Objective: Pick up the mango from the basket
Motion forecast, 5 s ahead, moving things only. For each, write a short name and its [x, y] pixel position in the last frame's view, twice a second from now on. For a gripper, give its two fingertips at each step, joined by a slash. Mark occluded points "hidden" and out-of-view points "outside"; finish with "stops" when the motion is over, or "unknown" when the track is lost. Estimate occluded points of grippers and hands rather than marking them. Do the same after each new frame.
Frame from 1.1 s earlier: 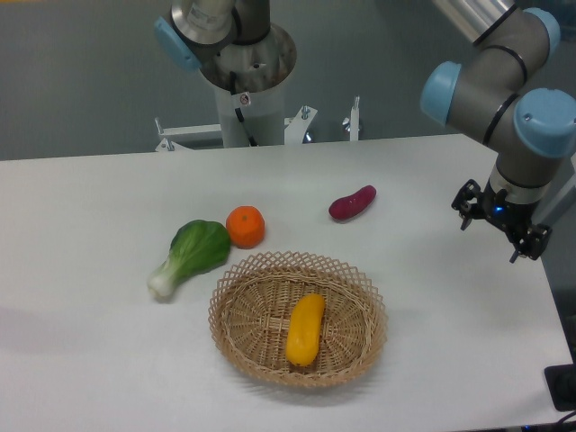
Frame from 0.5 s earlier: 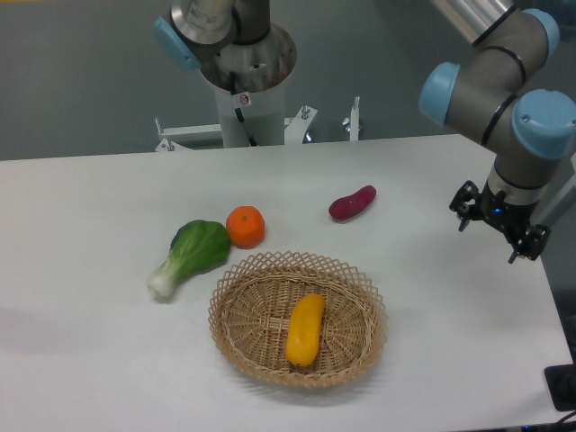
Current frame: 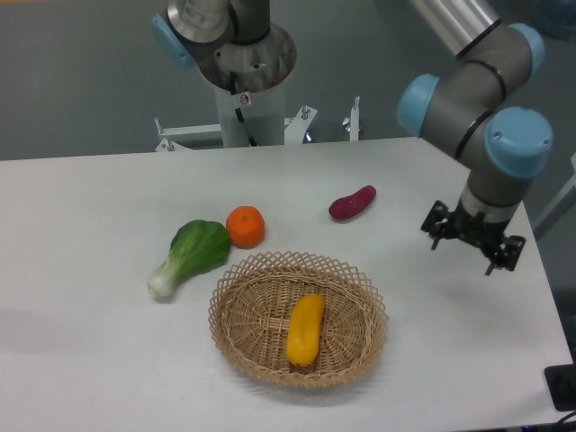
yellow mango: [305, 329] [305, 329] [305, 329] [305, 329] [305, 329] [313, 328] [332, 326] [375, 314] [436, 294] [469, 280] [479, 275]
gripper: [488, 268]/[438, 246] [422, 301]/[370, 284] [364, 301]/[317, 282] [338, 299]/[292, 280] [335, 309]/[290, 293] [325, 311]/[301, 304] [323, 301]/[321, 301] [383, 294]/[380, 293] [458, 263]/[452, 261] [486, 262]/[476, 257] [498, 256]/[488, 251]

